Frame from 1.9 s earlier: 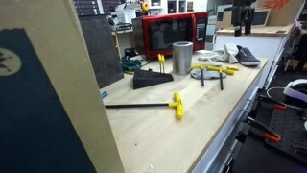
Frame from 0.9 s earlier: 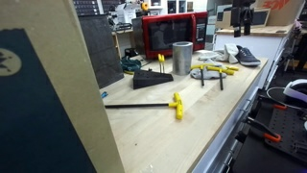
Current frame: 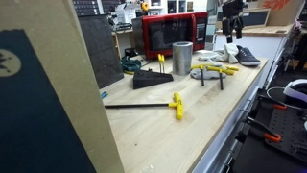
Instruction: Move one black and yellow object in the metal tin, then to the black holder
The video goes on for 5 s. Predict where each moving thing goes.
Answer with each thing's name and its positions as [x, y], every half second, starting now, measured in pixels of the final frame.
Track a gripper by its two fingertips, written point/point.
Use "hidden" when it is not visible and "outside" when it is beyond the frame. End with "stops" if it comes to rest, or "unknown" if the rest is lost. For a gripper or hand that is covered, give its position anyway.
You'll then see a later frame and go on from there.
gripper: [238, 39]/[230, 43] [238, 40]/[230, 44] [235, 41]/[227, 45] [232, 46]/[226, 50] [234, 48]/[230, 53] [236, 54]/[231, 59] [235, 58]/[230, 62] [236, 61]/[230, 65] [234, 64]/[229, 69] [231, 63]/[225, 68] [232, 63]/[225, 66]

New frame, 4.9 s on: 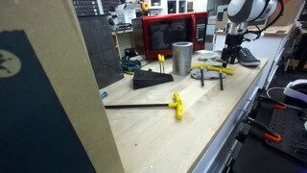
small yellow and black T-handle hex key: [227, 71] [227, 71] [227, 71] [227, 71] [230, 70] [237, 64] [247, 51] [242, 23] [224, 14] [210, 17] [193, 21]
gripper: [232, 64]/[225, 67] [234, 63]/[225, 65] [234, 65]/[225, 66] [232, 65]/[222, 67] [231, 66]/[227, 66] [231, 66]/[229, 66] [242, 49]/[241, 50] [235, 19]/[234, 21] [216, 7]/[215, 10] [201, 10]/[201, 13] [191, 15]/[191, 18]

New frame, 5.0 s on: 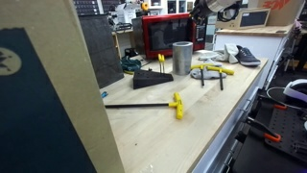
small yellow and black T-handle hex key: [193, 21] [184, 28] [183, 35] [183, 41] [182, 43] [182, 46] [177, 48] stops
gripper: [191, 15]/[191, 18] [181, 22]/[181, 25] [179, 29]/[179, 33] [178, 36]/[178, 39] [178, 36]/[178, 39] [181, 32]/[181, 45] [191, 30]/[191, 45] [200, 42]/[199, 53] [196, 47]/[192, 54] [212, 32]/[207, 35] outside

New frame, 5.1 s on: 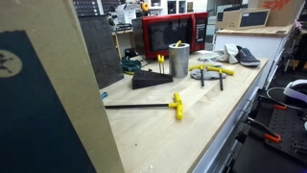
gripper: outside outside [210, 0]/outside [205, 14]/[192, 13] [198, 29]/[185, 30] [196, 37]/[182, 38] [197, 39]/[183, 40] [197, 43]/[183, 44] [196, 46]/[184, 48] [188, 48]/[184, 48] [189, 46]/[186, 47]

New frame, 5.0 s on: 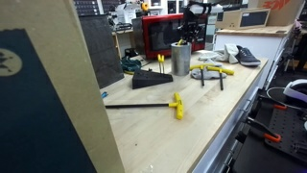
small yellow and black T-handle hex key: [180, 47] [185, 43] stops
cylindrical metal tin: [181, 59] [185, 54] stops
gripper: [189, 46]/[186, 47] [194, 42]/[191, 43] [194, 32]/[184, 32] [190, 23]/[177, 22] [187, 24]/[175, 23] [191, 22]/[177, 21] [193, 26]/[179, 25] [193, 27]/[179, 27] [193, 31]/[178, 30] [194, 33]/[179, 31] [195, 36]/[180, 34]

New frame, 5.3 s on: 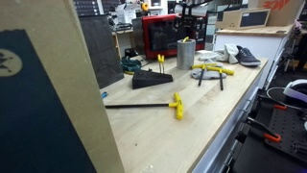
small yellow and black T-handle hex key: [186, 44] [186, 44] [185, 43] [182, 35] [177, 21] [174, 19] [173, 33] [174, 46] [171, 54] [171, 58] [171, 61]
gripper: [193, 37]/[178, 35] [190, 40]/[180, 38] [186, 40]/[184, 39] [184, 35]/[181, 34] [179, 14]/[176, 13] [174, 11]/[171, 9] [173, 31]/[170, 30] [173, 41]/[170, 40] [170, 50]/[168, 49] [169, 53]/[167, 52] [170, 57]/[167, 56]

